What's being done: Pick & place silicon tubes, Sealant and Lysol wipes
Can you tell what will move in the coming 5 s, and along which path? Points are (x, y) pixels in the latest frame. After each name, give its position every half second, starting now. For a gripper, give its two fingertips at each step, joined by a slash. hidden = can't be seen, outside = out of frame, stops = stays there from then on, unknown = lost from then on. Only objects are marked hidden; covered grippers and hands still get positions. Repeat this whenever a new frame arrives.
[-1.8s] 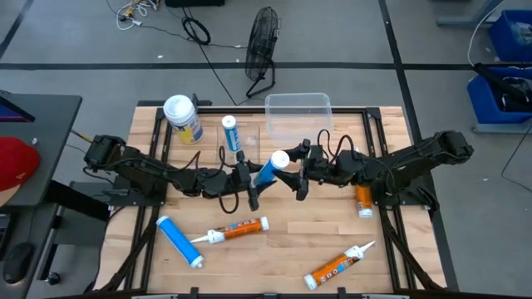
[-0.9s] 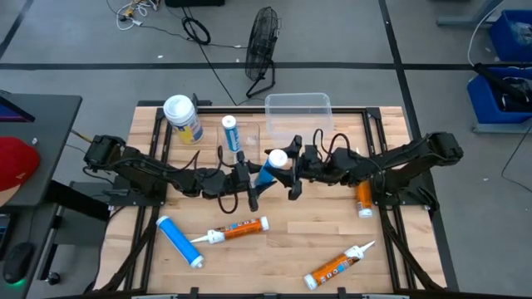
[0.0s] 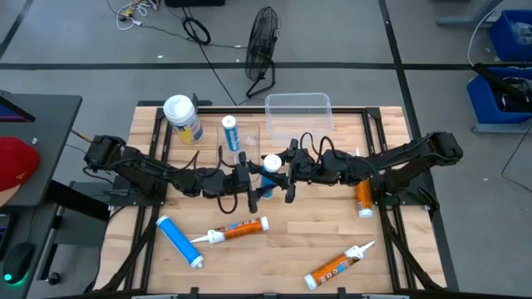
blue silicone tube with white cap: (269, 176) (270, 176) (267, 177) (248, 169) (234, 158) (224, 146) (221, 144) (229, 144) (237, 146) stops
robot's left gripper: (274, 168)/(278, 183) (277, 167)/(279, 181) (275, 169)/(277, 182) (251, 159)/(255, 171) (239, 145)/(244, 157) (228, 136)/(235, 145) (222, 134)/(229, 143) (231, 135)/(238, 145) (241, 137)/(247, 146) stops
robot's right gripper: (260, 173)/(262, 161) (260, 174)/(262, 161) (260, 179)/(263, 161) (266, 175)/(271, 158) (272, 170)/(277, 160) (283, 168)/(285, 165) (283, 167)/(283, 166) stops

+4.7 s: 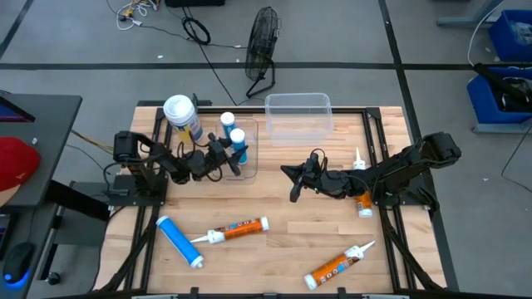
robot's left gripper: (241, 137)/(247, 145) (241, 137)/(248, 145) (241, 137)/(248, 145) (242, 139)/(249, 147) (241, 139)/(250, 149) (242, 141)/(250, 152) (240, 137)/(249, 148) (237, 132)/(247, 143) (233, 127)/(243, 139) (231, 151)/(237, 168) (214, 200)/(208, 217)

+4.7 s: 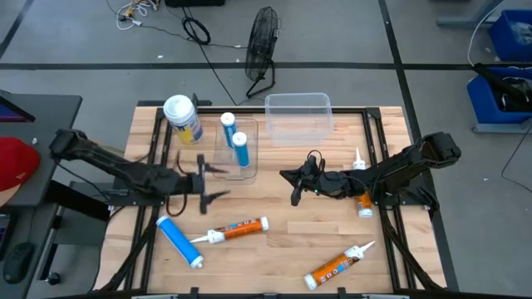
blue silicone tube with white cap: (180, 242) (180, 242) (180, 242) (180, 242) (180, 242) (182, 241) (185, 237) (190, 241) (197, 240) (209, 234) (223, 211)
orange sealant tube with white nozzle: (232, 231) (232, 231) (232, 231) (232, 231) (232, 231) (232, 230) (232, 226) (231, 213) (230, 200) (230, 192) (229, 189)
robot's left gripper: (229, 175)/(230, 193) (207, 207)/(200, 223) (187, 225)/(178, 240) (177, 225)/(168, 240) (177, 225)/(168, 239) (179, 226)/(170, 239) (181, 223)/(173, 235) (186, 229)/(178, 241) (192, 230)/(186, 241) (203, 228)/(198, 240) (219, 204)/(221, 217)
robot's right gripper: (280, 173)/(280, 172) (279, 176)/(279, 175) (279, 176)/(280, 176) (279, 176)/(280, 176) (279, 176)/(279, 176) (279, 176)/(279, 176) (279, 176)/(279, 176) (279, 176)/(279, 176) (279, 176)/(279, 176) (278, 192)/(278, 191) (277, 200)/(278, 193)

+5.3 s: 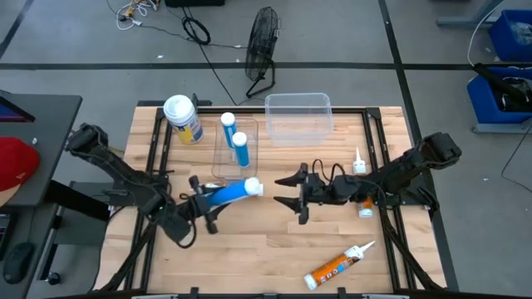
blue silicone tube with white cap: (231, 193) (236, 185) (241, 180) (245, 179) (245, 180) (245, 183) (245, 185) (245, 186) (238, 180) (222, 166) (219, 160)
robot's left gripper: (227, 187)/(232, 200) (233, 179)/(239, 191) (237, 178)/(243, 190) (242, 176)/(247, 189) (242, 175)/(248, 191) (251, 177)/(254, 196) (254, 176)/(256, 193) (254, 178)/(255, 191) (247, 175)/(250, 189) (225, 155)/(231, 168) (219, 140)/(226, 149)
robot's right gripper: (273, 198)/(274, 182) (249, 193)/(253, 171) (250, 184)/(251, 163) (248, 182)/(248, 167) (247, 182)/(247, 169) (242, 186)/(244, 173) (237, 185)/(239, 172) (237, 187)/(239, 174) (249, 195)/(250, 174) (258, 182)/(262, 171) (271, 167)/(272, 166)

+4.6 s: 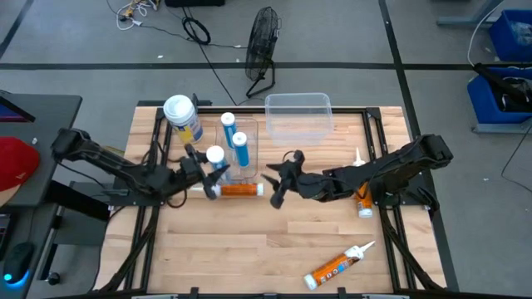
blue silicone tube with white cap: (219, 164) (219, 159) (218, 154) (220, 160) (223, 158) (226, 157) (229, 159) (231, 162) (232, 163) (228, 164) (227, 162)
robot's left gripper: (223, 152)/(229, 163) (220, 139)/(227, 149) (222, 143)/(227, 154) (227, 151)/(230, 164) (230, 149)/(231, 161) (233, 148)/(235, 160) (237, 151)/(238, 163) (238, 154)/(239, 166) (239, 156)/(240, 167) (234, 156)/(234, 168) (233, 153)/(234, 165)
robot's right gripper: (262, 174)/(267, 165) (272, 168)/(272, 167) (271, 169)/(271, 169) (271, 171)/(271, 171) stops

